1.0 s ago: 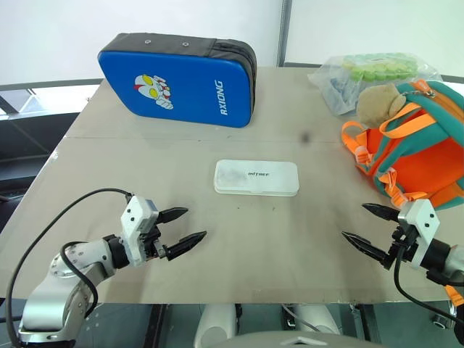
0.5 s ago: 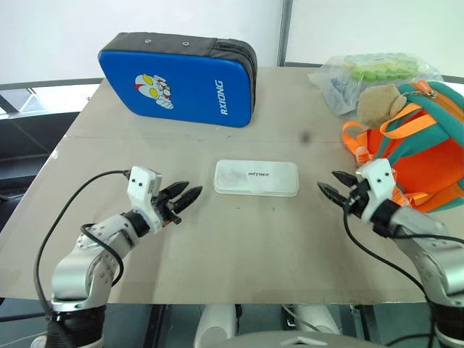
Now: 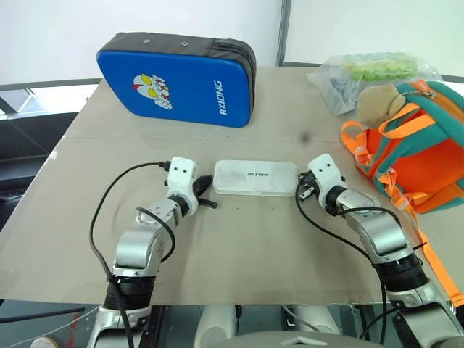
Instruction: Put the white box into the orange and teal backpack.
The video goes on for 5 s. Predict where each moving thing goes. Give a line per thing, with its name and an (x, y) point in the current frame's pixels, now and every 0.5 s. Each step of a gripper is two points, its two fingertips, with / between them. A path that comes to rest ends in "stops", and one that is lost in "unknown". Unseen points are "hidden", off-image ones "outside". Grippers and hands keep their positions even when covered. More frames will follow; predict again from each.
white plastic box: (256, 178) (252, 204) (255, 208) (252, 210) (253, 210) (249, 194) (249, 184) (202, 117) (185, 120) (165, 120) (207, 131)
orange and teal backpack: (420, 147) (420, 147) (420, 147) (420, 147) (420, 147) (420, 147) (420, 139) (368, 123) (303, 154) (289, 152) (292, 150)
beige plush keychain: (380, 105) (380, 105) (380, 105) (380, 105) (380, 105) (380, 105) (384, 92) (317, 66) (273, 165) (273, 169) (269, 158)
left gripper: (213, 179)/(212, 175) (208, 206)/(206, 202) (219, 209)/(212, 208) (228, 208)/(223, 211) (239, 207)/(233, 212) (236, 190)/(232, 196) (239, 181)/(234, 188) (196, 121)/(193, 130) (173, 125)/(168, 135) (147, 126)/(143, 136) (198, 140)/(195, 134)
right gripper: (296, 181)/(298, 175) (297, 207)/(299, 204) (298, 205)/(301, 201) (294, 201)/(297, 197) (297, 193)/(300, 189) (370, 165)/(408, 153) (377, 130)/(388, 122) (320, 79)/(324, 87) (297, 161)/(302, 156) (296, 164)/(301, 159) (294, 166)/(299, 159)

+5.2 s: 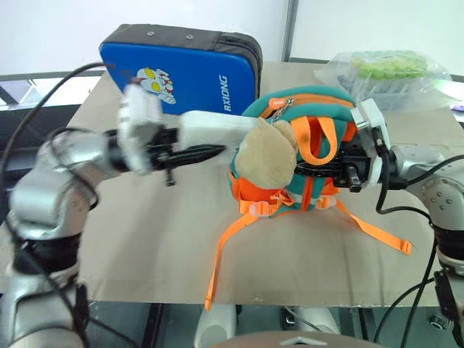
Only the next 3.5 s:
orange and teal backpack: (294, 150) (293, 152) (291, 153) (288, 152) (285, 144) (285, 135) (290, 136) (291, 154)
beige plush keychain: (266, 154) (258, 156) (262, 161) (242, 145) (207, 143) (202, 172) (200, 157) (215, 181)
left gripper: (226, 147)/(223, 133) (261, 160)/(255, 150) (275, 173)/(266, 168) (257, 157)/(248, 159) (216, 145)/(210, 151) (213, 172)/(205, 174) (208, 163)/(194, 159) (189, 206)/(165, 191)
right gripper: (292, 169)/(298, 161) (286, 172)/(293, 163) (290, 174)/(296, 165) (286, 168)/(293, 163) (285, 142)/(294, 140) (303, 121)/(312, 115) (319, 142)/(334, 127) (355, 214)/(378, 188)

